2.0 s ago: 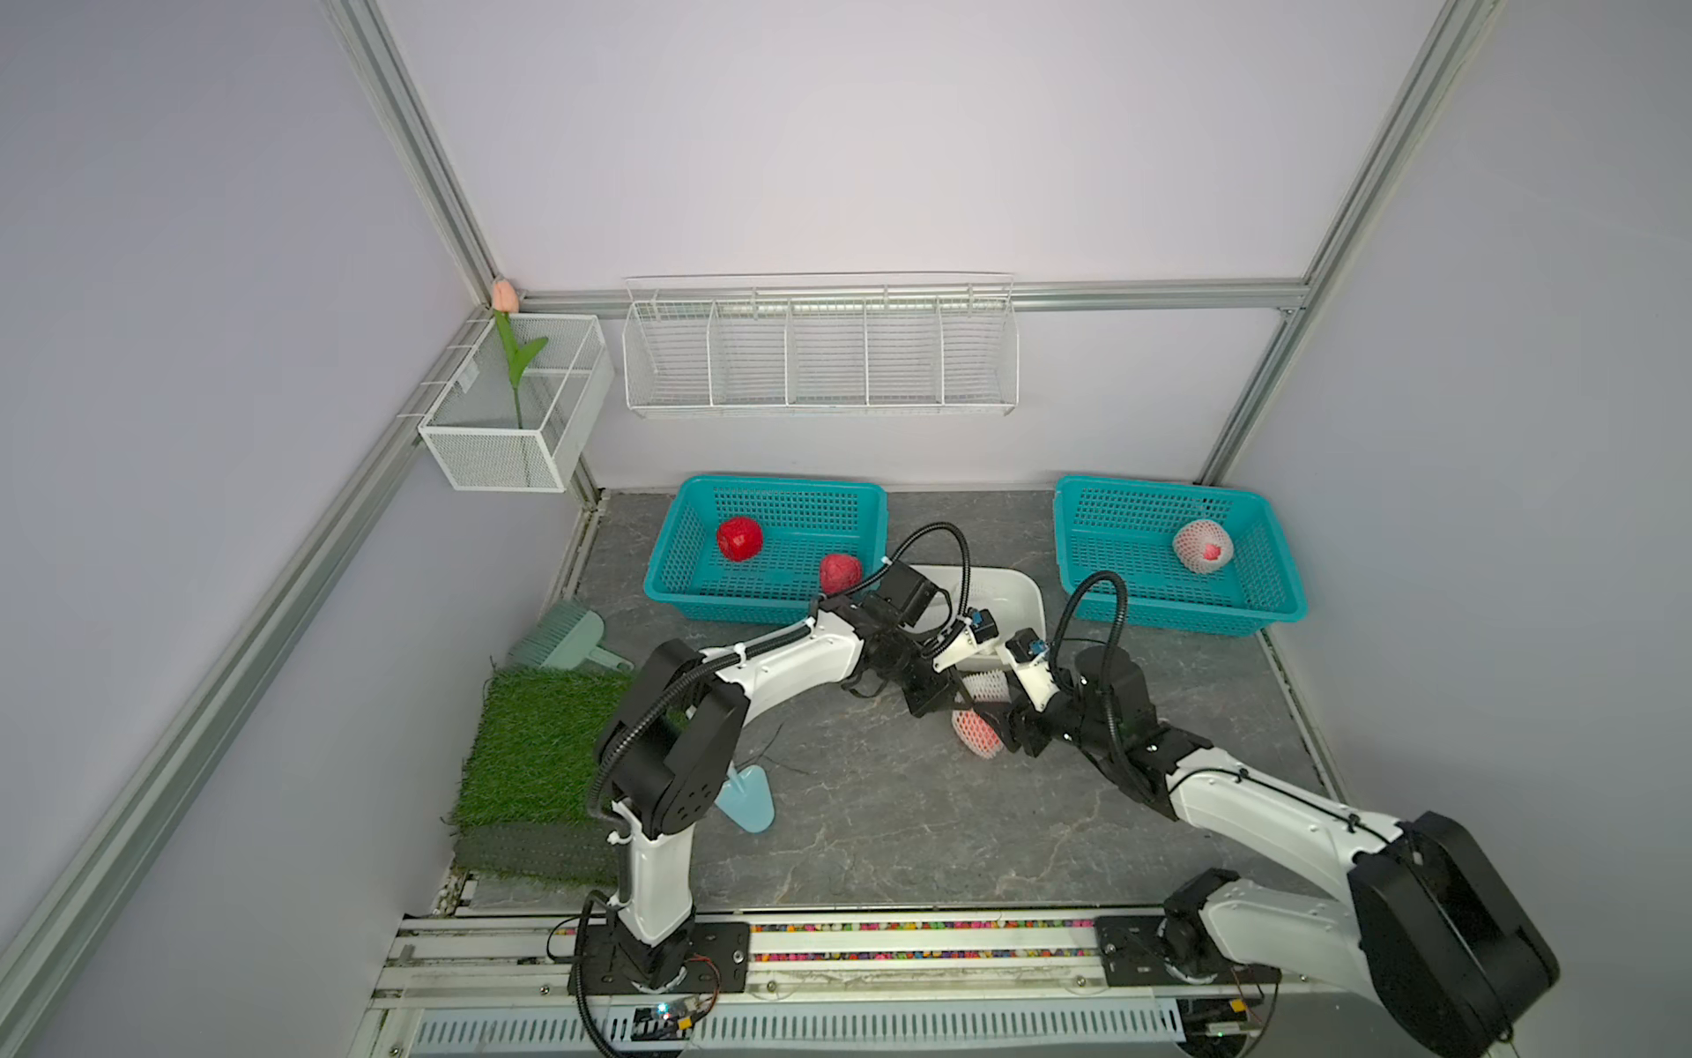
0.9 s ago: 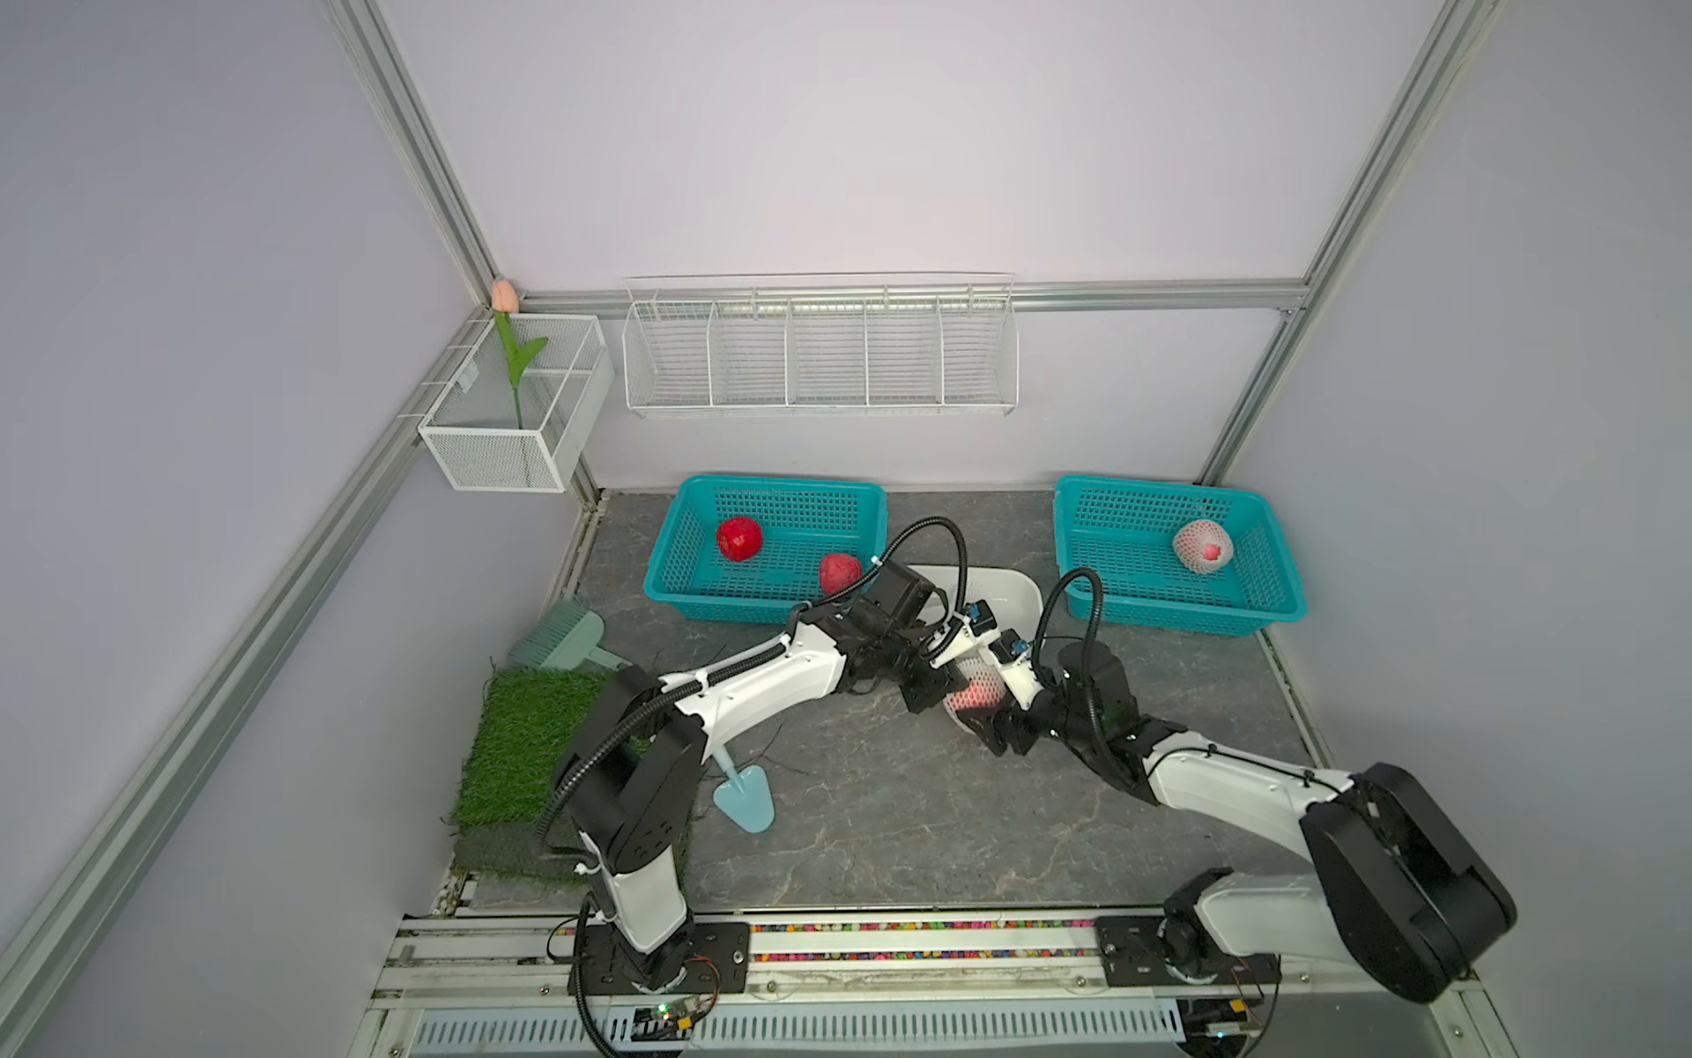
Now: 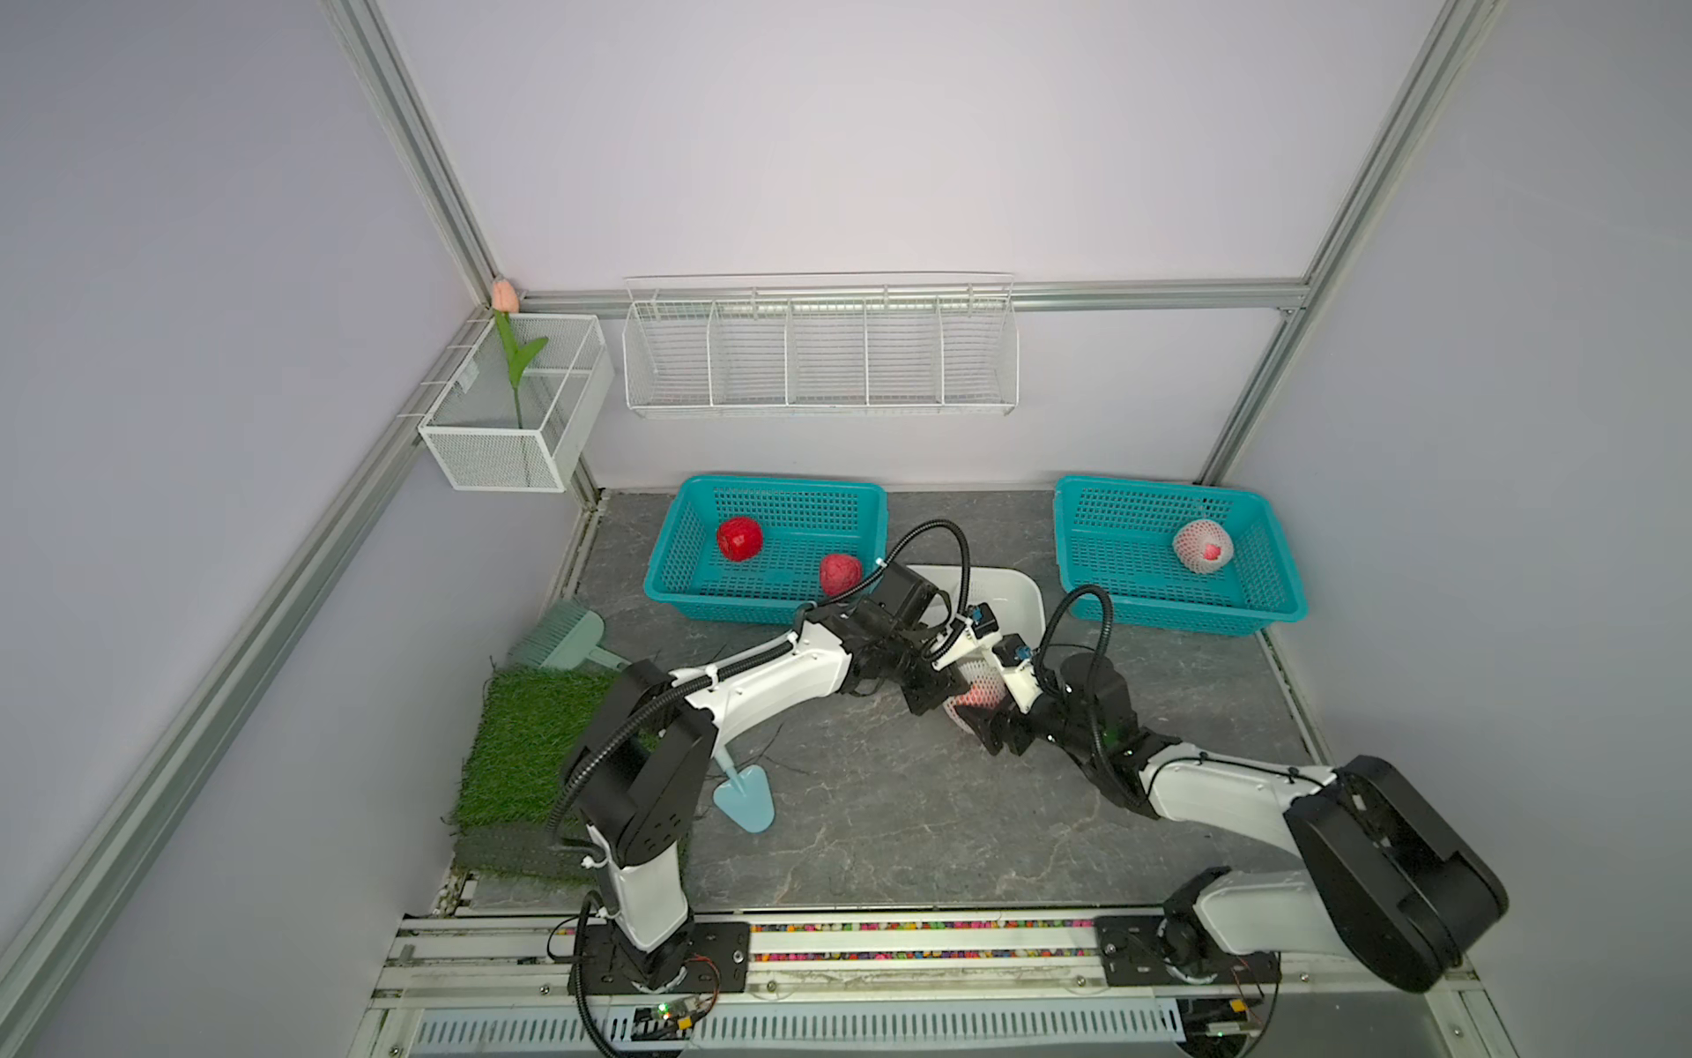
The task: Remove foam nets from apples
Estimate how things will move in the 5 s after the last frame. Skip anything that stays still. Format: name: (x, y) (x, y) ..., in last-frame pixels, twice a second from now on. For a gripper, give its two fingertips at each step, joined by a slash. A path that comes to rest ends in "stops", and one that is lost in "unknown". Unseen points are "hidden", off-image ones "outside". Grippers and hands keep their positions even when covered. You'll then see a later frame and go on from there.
white foam net: (978, 696) (981, 696) (981, 698) (975, 695) (970, 693) (968, 694) (968, 696) (968, 698) (969, 687) (970, 674) (959, 648)
robot's left gripper: (964, 685)/(966, 691) (966, 686)/(969, 692) (969, 684)/(972, 690) (958, 654)/(977, 690) (921, 678)/(946, 724) (933, 670)/(959, 719) (950, 679)/(966, 710) (950, 687)/(961, 708) (953, 674)/(963, 693) (954, 665)/(964, 684) (947, 648)/(958, 668)

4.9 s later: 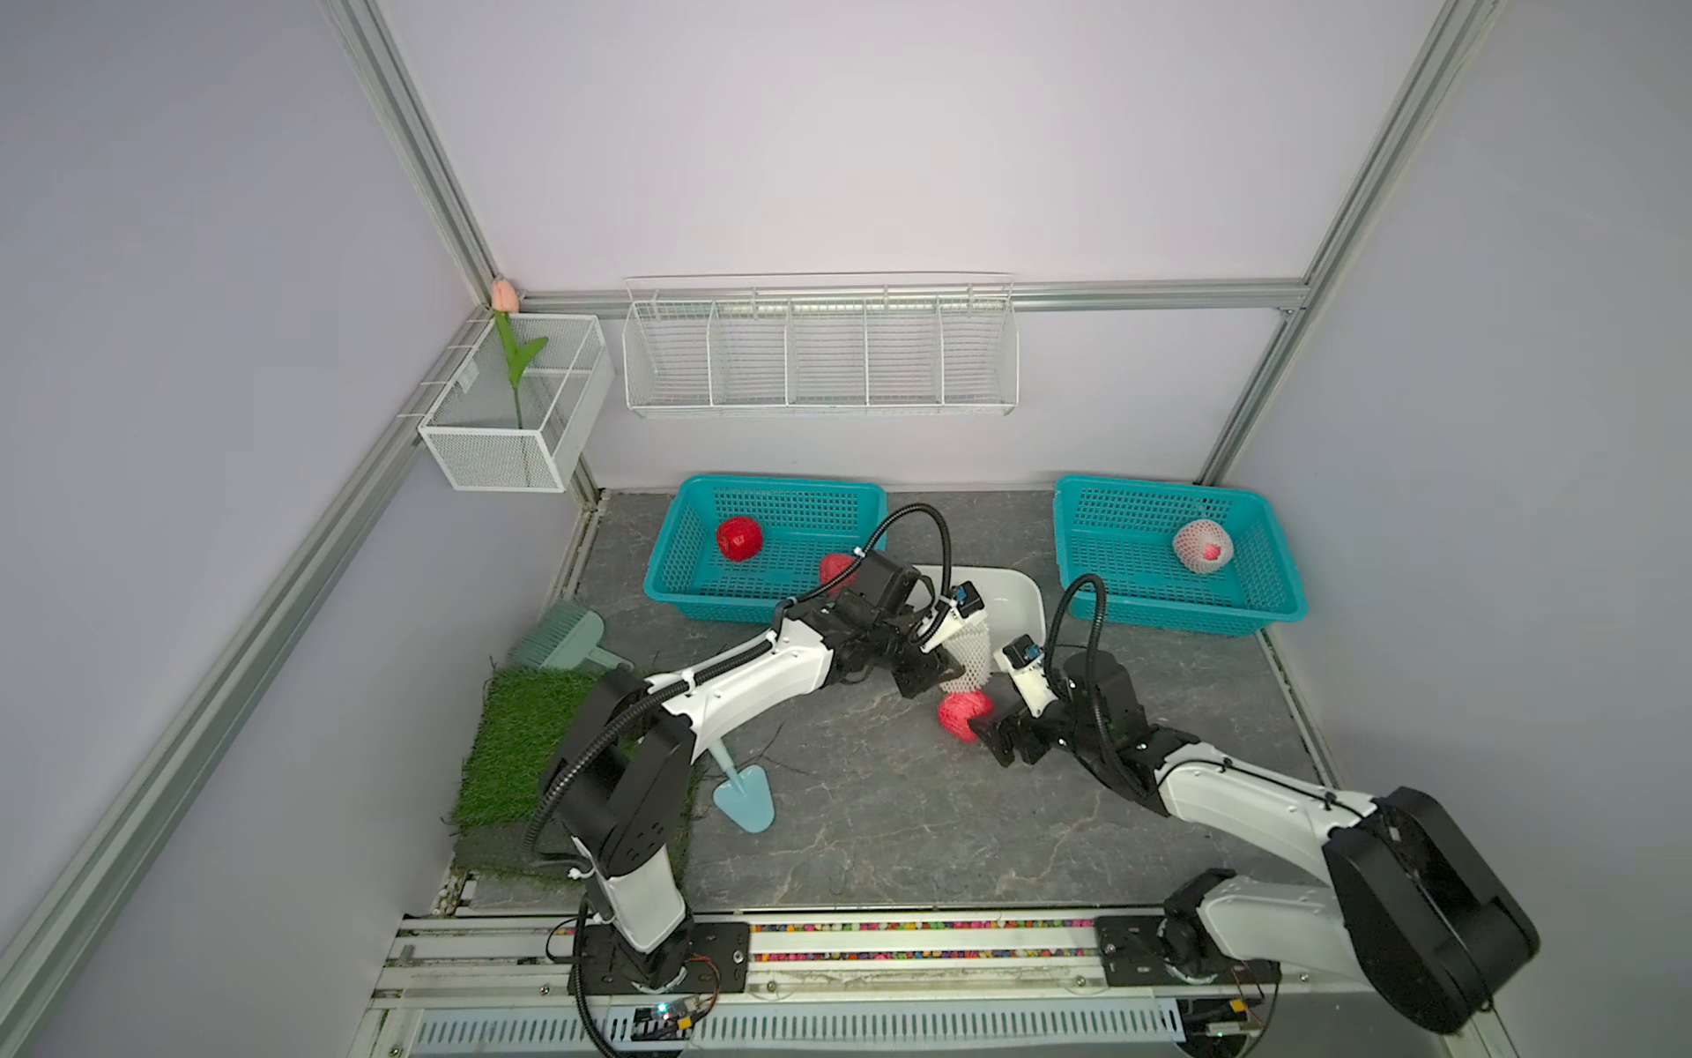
white foam net: (965, 656) (933, 616) (867, 558) (843, 536) (928, 566) (943, 575) (954, 587) (954, 607) stops
robot's left gripper: (950, 653)/(960, 673) (925, 624)/(938, 642) (851, 564)/(870, 574) (816, 542)/(836, 550) (916, 574)/(934, 584) (975, 604)/(993, 607) (954, 619)/(990, 618) (920, 605)/(976, 612) (891, 580)/(949, 601) (879, 643)/(929, 681) (930, 671)/(969, 724)
robot's right gripper: (970, 723)/(1013, 688) (967, 720)/(1010, 686) (966, 721)/(1009, 686) (965, 722)/(1009, 686) (966, 719)/(1010, 683) (970, 722)/(1014, 686) (971, 722)/(1014, 687) (980, 703)/(1024, 669) (961, 608)/(1008, 576) (949, 635)/(996, 606) (969, 611)/(1015, 581)

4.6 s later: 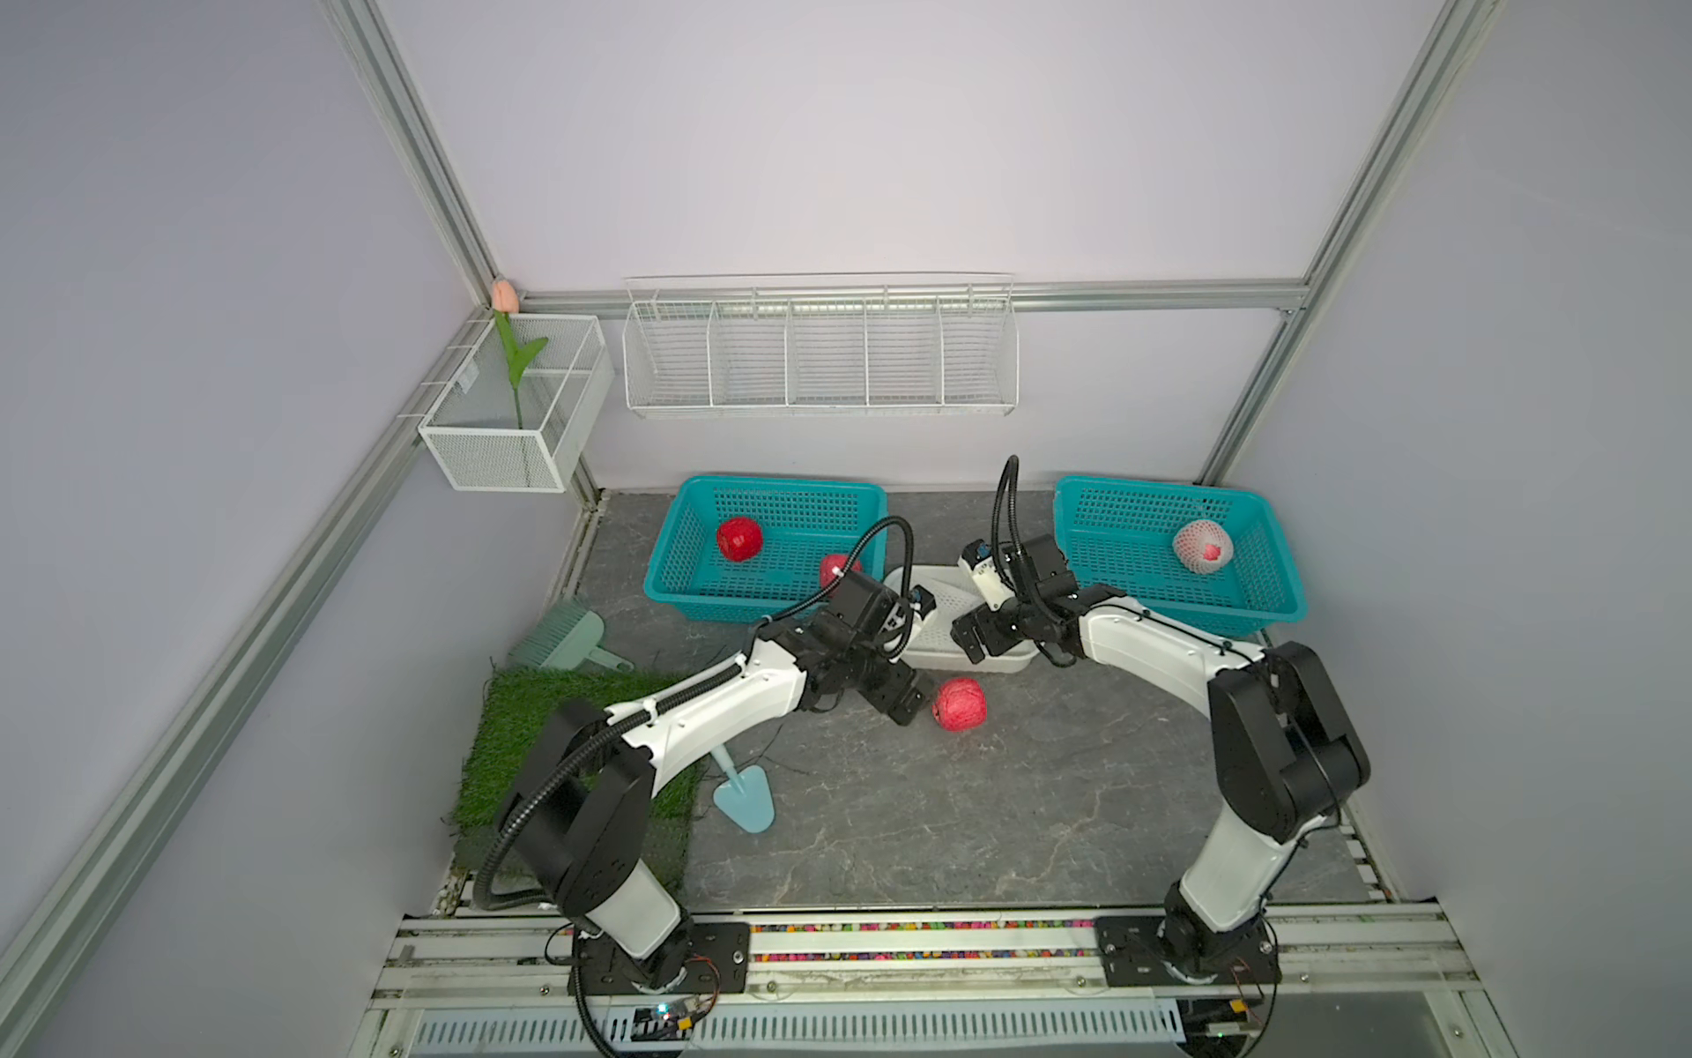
red apple: (960, 704) (962, 704) (964, 704) (963, 702) (936, 645) hidden hidden (791, 569) hidden hidden hidden
robot's left gripper: (884, 654)/(932, 696) (933, 671)/(972, 723) (944, 680)/(978, 730) (946, 692)/(968, 728) (930, 648)/(956, 686) (802, 545)/(839, 559) (780, 570)/(816, 578) (762, 563)/(817, 571) (757, 551)/(819, 554) (797, 565)/(855, 576) (809, 563)/(865, 574)
robot's right gripper: (954, 636)/(1003, 606) (978, 605)/(1025, 575) (1052, 608)/(1110, 583) (1058, 631)/(1115, 608) (1067, 629)/(1126, 607) (1071, 625)/(1131, 606) (1067, 627)/(1126, 609) (1111, 599)/(1177, 591) (1161, 547)/(1225, 554) (1165, 544)/(1220, 557) (1178, 532)/(1232, 546)

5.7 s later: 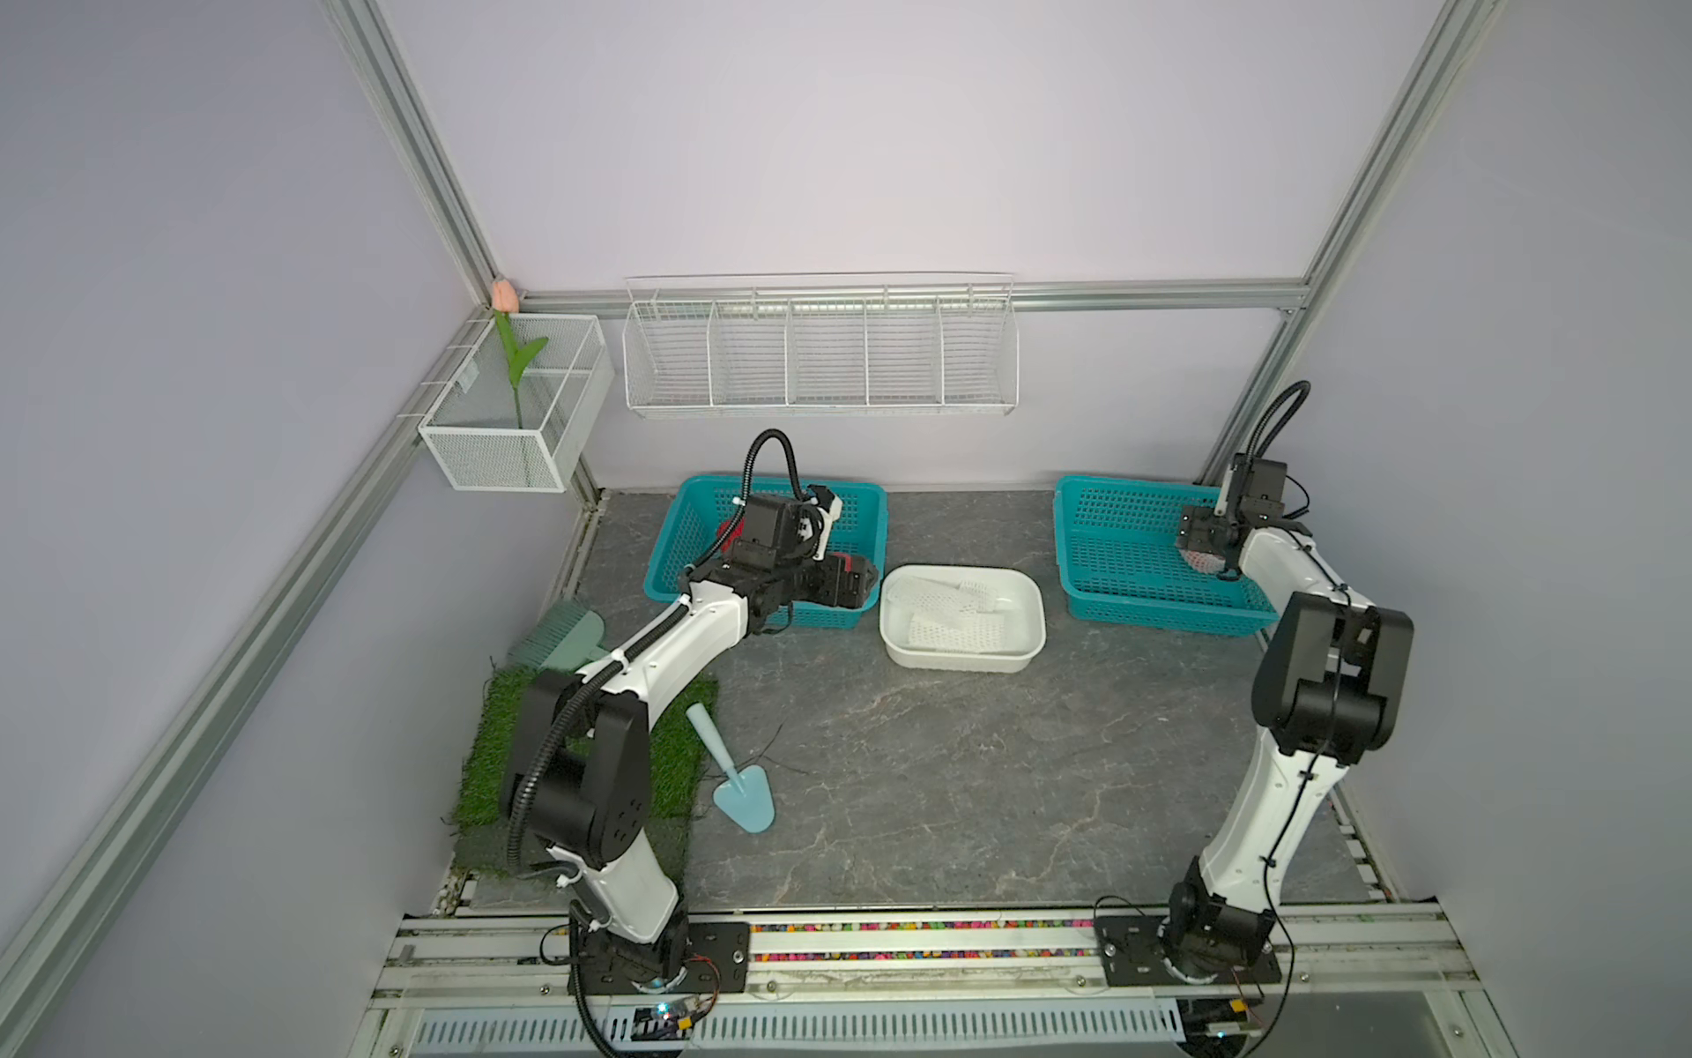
red apple: (1203, 548) (1200, 545) (1193, 545) (1186, 541) (1164, 538) (1121, 539) (1080, 620) (1057, 672) (1037, 694) (1021, 700) (1023, 701)
white foam net: (1203, 548) (1200, 545) (1193, 545) (1186, 541) (1164, 538) (1121, 539) (1080, 620) (1056, 672) (1034, 694) (1019, 700) (1021, 701)
robot's left gripper: (821, 565)/(874, 576) (830, 560)/(884, 570) (832, 562)/(886, 571) (827, 557)/(882, 568) (827, 554)/(884, 569) (885, 579)/(935, 623) (991, 613)/(1023, 682) (1041, 664)/(1061, 731) (1021, 671)/(1040, 726) (986, 665)/(1008, 724) (994, 678)/(1012, 732)
robot's right gripper: (1192, 528)/(1251, 538) (1193, 532)/(1248, 542) (1172, 539)/(1223, 550) (1174, 550)/(1213, 559) (1159, 527)/(1200, 534) (1118, 536)/(1157, 544) (1076, 619)/(1113, 635) (1050, 666)/(1082, 689) (1032, 682)/(1064, 705) stops

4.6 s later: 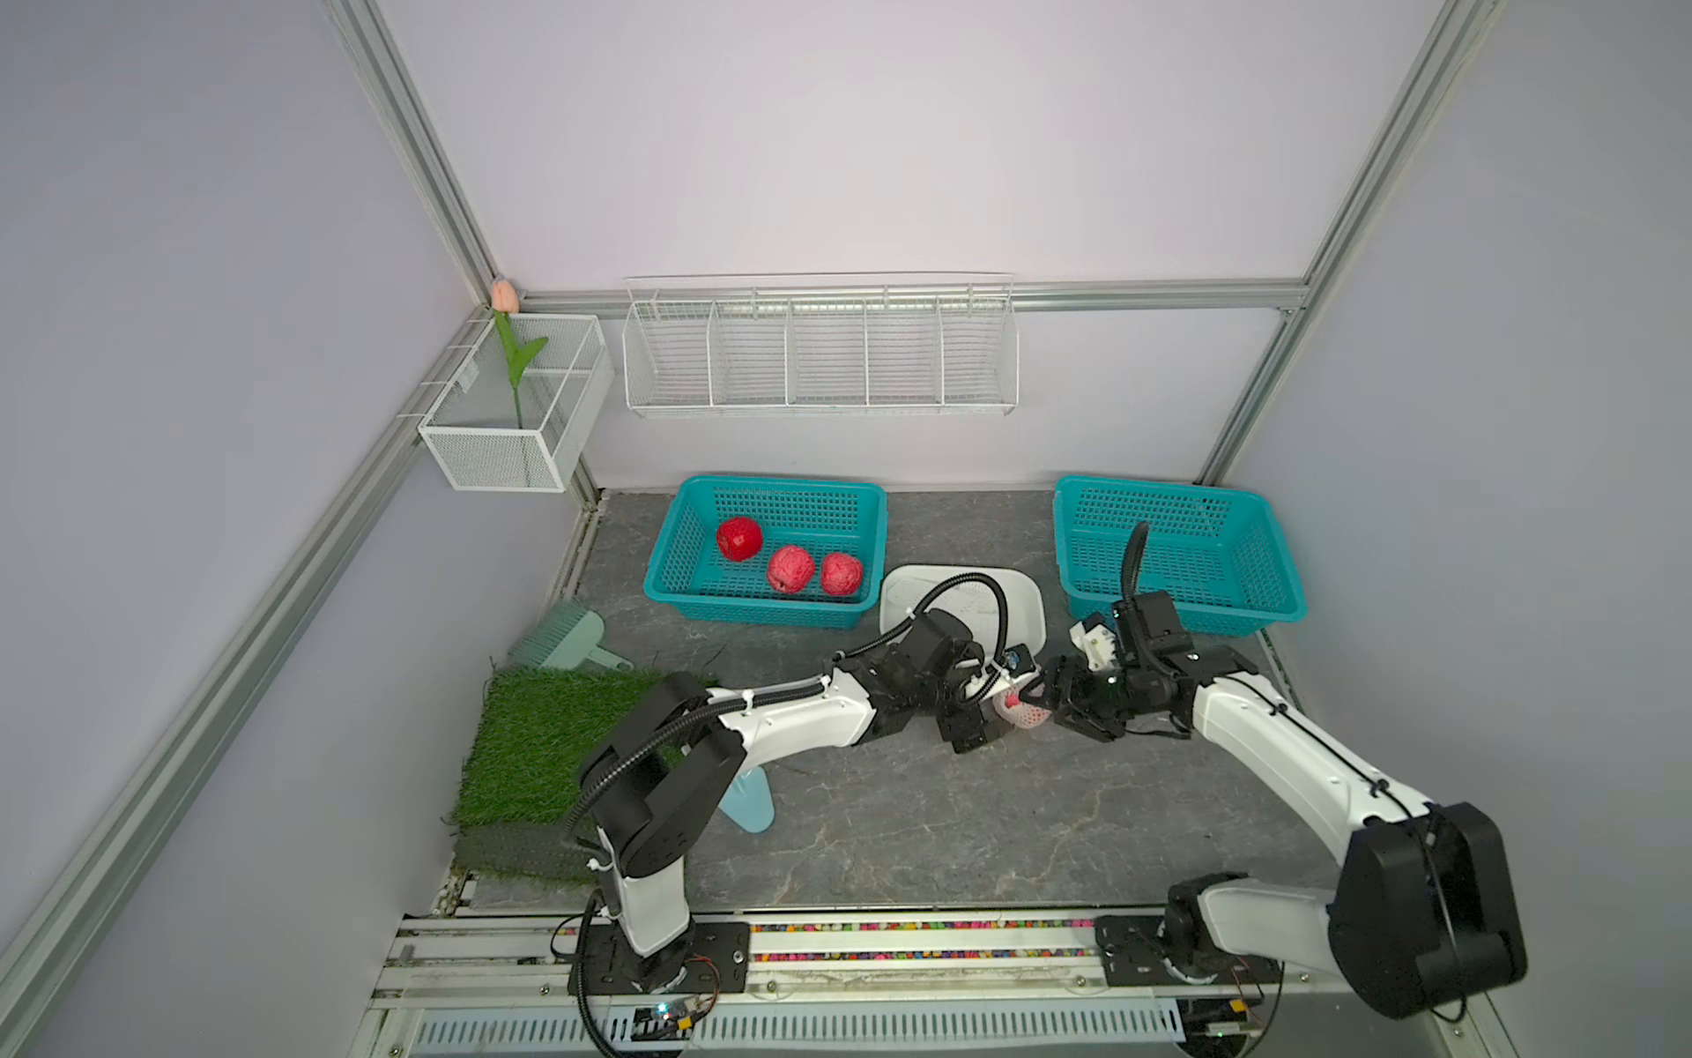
red apple: (1020, 701) (1024, 701) (1028, 701) (1033, 699) (997, 704) (965, 706) (960, 709) (960, 712) (952, 712) (954, 698) (956, 698)
white foam net: (1018, 701) (1021, 701) (1025, 700) (1030, 698) (999, 700) (971, 701) (965, 704) (965, 706) (957, 704) stops
robot's left gripper: (988, 667)/(1008, 727) (995, 678)/(1013, 731) (1006, 674)/(1022, 722) (1022, 681)/(1029, 700) (990, 673)/(995, 685) (968, 682)/(972, 693) (966, 680)/(970, 690) (968, 682)/(972, 692) (964, 668)/(976, 693) (929, 638)/(961, 694) (938, 663)/(963, 719)
robot's right gripper: (1021, 697)/(1055, 719) (1022, 686)/(1062, 708) (1051, 692)/(1106, 695) (1060, 698)/(1117, 686) (1024, 706)/(1069, 677) (985, 696)/(1024, 668) (970, 715)/(1008, 683) (962, 711)/(985, 685) (968, 704)/(972, 699) (970, 688)/(972, 686) (968, 682)/(970, 680)

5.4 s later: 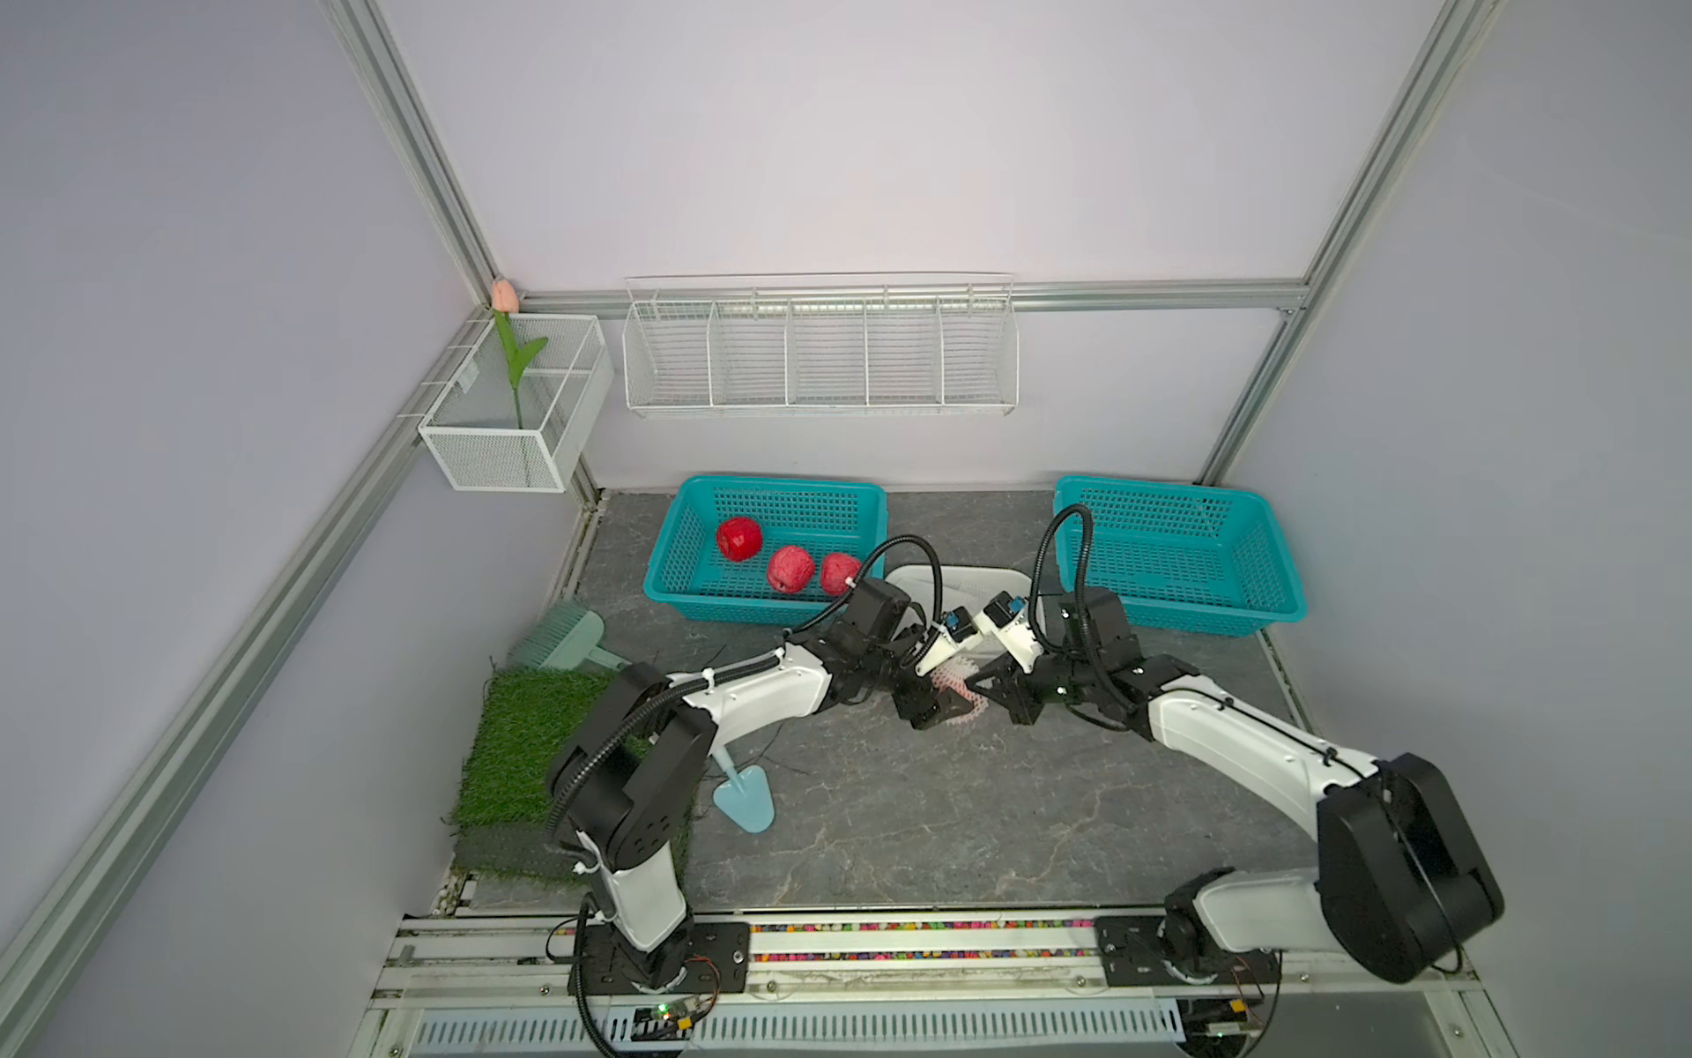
robot's left gripper: (950, 663)/(970, 709) (953, 668)/(968, 703) (964, 684)/(971, 703) (964, 682)/(970, 696) (961, 679)/(966, 691) (960, 677)/(964, 688) (959, 681)/(963, 692) (955, 677)/(962, 692) (924, 644)/(954, 700) (921, 671)/(944, 720) (914, 635)/(946, 688)
robot's right gripper: (966, 685)/(967, 683) (962, 684)/(969, 675) (963, 683)/(982, 663) (984, 683)/(1012, 656) (972, 700)/(997, 674) (956, 712)/(981, 681) (941, 724)/(962, 683) (942, 708)/(951, 689) (951, 696)/(954, 689) (955, 688)/(958, 680) (968, 658)/(973, 651)

